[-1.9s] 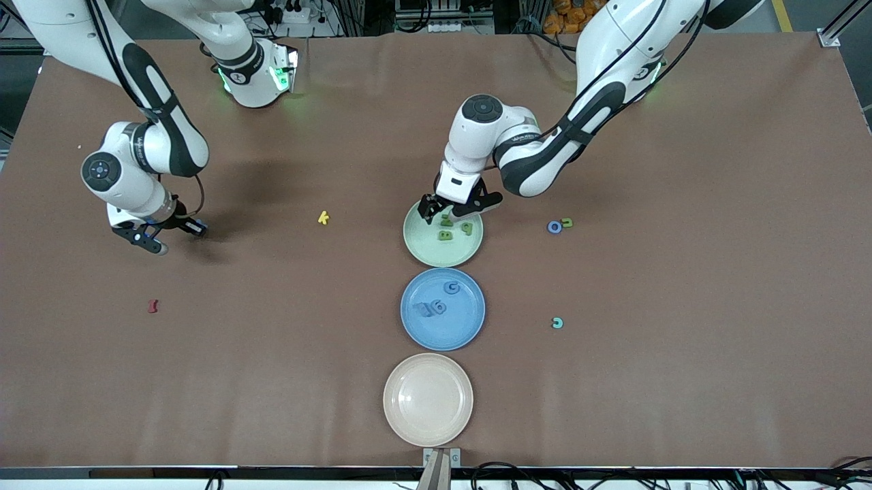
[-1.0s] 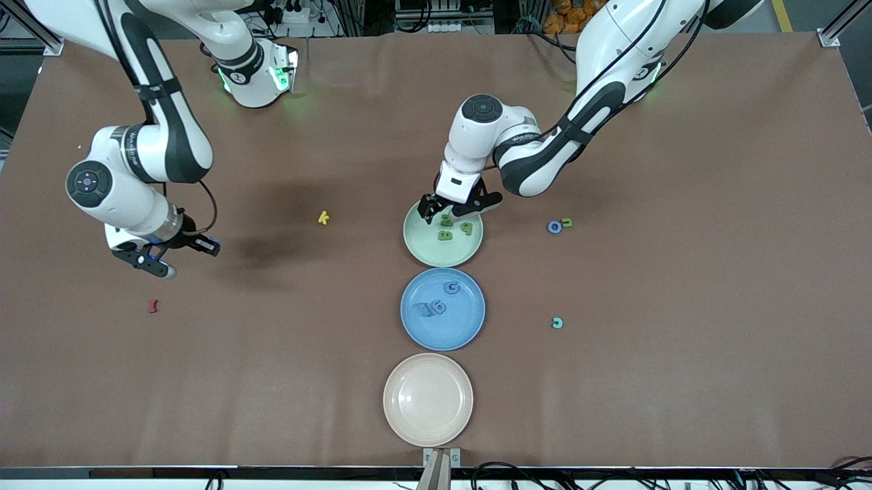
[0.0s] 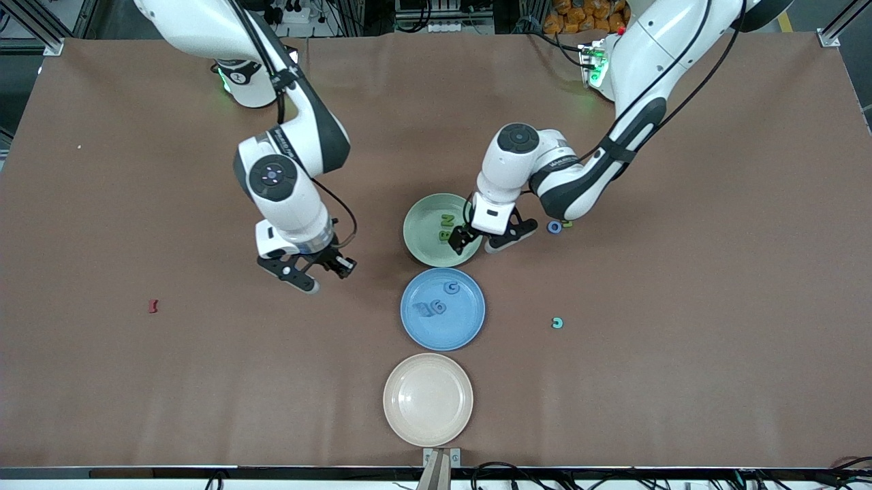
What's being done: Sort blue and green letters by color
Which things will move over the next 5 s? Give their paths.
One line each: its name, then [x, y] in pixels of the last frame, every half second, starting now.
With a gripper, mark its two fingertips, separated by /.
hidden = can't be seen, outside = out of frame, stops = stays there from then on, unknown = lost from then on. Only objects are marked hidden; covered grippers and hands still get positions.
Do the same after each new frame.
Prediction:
blue letter X: [346, 267] [392, 274] [434, 284] [438, 302] [440, 321] stops
robot's left gripper: [457, 252]/[486, 238] [474, 265]/[501, 250] [479, 269]/[506, 252] [481, 271]/[508, 254] [488, 276]/[514, 258] [492, 279]/[518, 261] [524, 297]/[547, 275] [565, 300]/[591, 279] [564, 278]/[584, 253] [566, 271]/[586, 245] [573, 262]/[591, 235]
robot's right gripper: [328, 267]/[341, 274] [374, 274]/[387, 281] [414, 283]/[426, 290] [424, 299]/[439, 307] [398, 294]/[434, 305] [342, 312]/[383, 307] [284, 337]/[324, 318] [233, 316]/[276, 287] [221, 304]/[264, 273] [235, 253]/[279, 222] [225, 233]/[277, 209]

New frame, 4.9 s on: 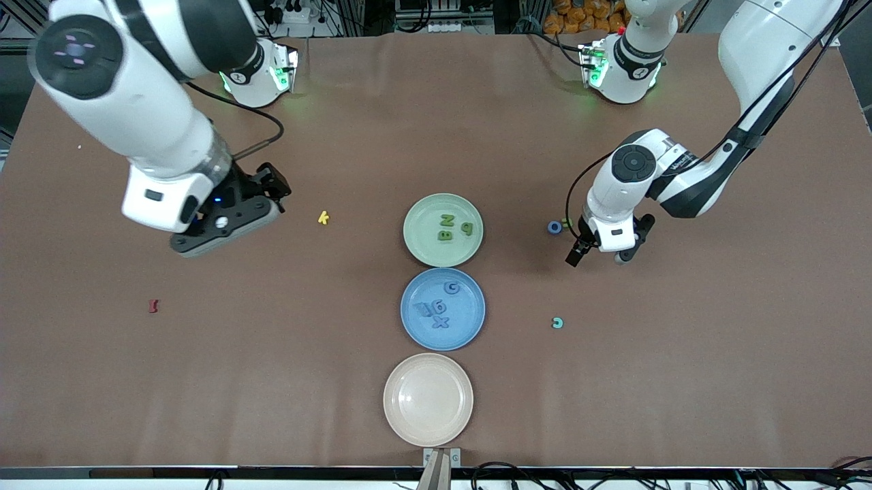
robot's left gripper: [573, 263]/[591, 236] [572, 261]/[581, 230] [584, 256]/[577, 223] [576, 245]/[568, 212] [569, 230]/[563, 198] [576, 233]/[571, 201] [574, 236]/[568, 204] [571, 237]/[567, 205] [572, 241]/[567, 210] [573, 243]/[567, 212] [573, 243]/[568, 217]
robot's right gripper: [228, 232]/[280, 208] [177, 244]/[230, 226] [189, 226]/[239, 208] [186, 221]/[235, 204] [160, 233]/[210, 219] [158, 243]/[208, 228] [158, 243]/[208, 228] [152, 244]/[202, 230] stops

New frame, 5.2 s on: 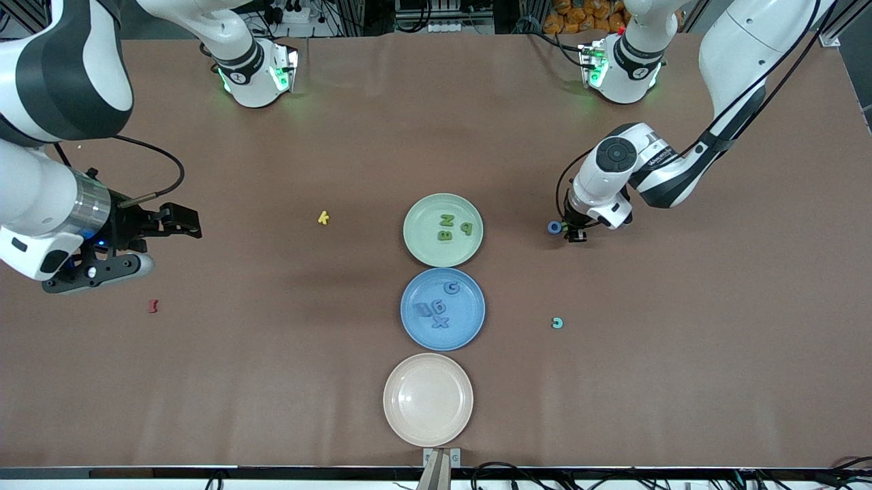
small green letter: [567, 222] hidden hidden hidden hidden hidden hidden [459, 245] stops
robot's left gripper: [568, 238]/[565, 222] [563, 233]/[561, 223] [554, 232]/[553, 223] [518, 224]/[519, 215] [488, 224]/[489, 215] [467, 229]/[469, 221] [453, 244]/[459, 229] [464, 267]/[472, 239] [500, 296]/[503, 265] [518, 311]/[523, 279] [529, 313]/[542, 283]
robot's right gripper: [148, 246]/[198, 232] [151, 246]/[201, 232] [153, 247]/[202, 232] [158, 253]/[208, 235] [171, 260]/[219, 241] [155, 264]/[204, 247] [153, 271]/[202, 251] [155, 272]/[204, 251] [141, 280]/[191, 260] [117, 281]/[172, 264] [74, 270]/[132, 257]

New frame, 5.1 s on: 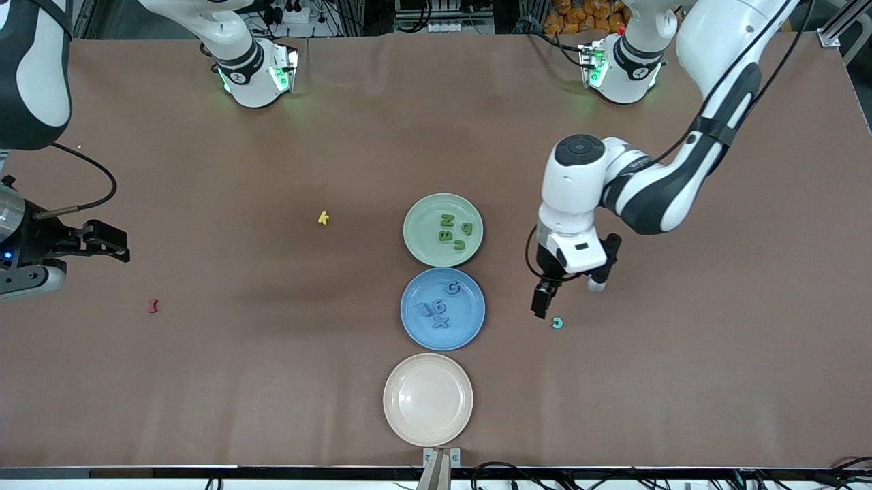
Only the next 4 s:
robot's left gripper: [542, 318]/[556, 287] [565, 323]/[581, 292] [584, 311]/[613, 288] [647, 270]/[691, 260] [713, 218]/[765, 214] [736, 172]/[796, 173] [739, 161]/[800, 164] [740, 162]/[801, 165] [733, 165]/[792, 169]
robot's right gripper: [69, 269]/[126, 257] [51, 260]/[107, 251] [60, 236]/[118, 225] [27, 239]/[90, 229] [6, 205]/[71, 198] outside/[46, 192] [17, 195]/[73, 193] [35, 192]/[89, 189] [42, 193]/[97, 190]

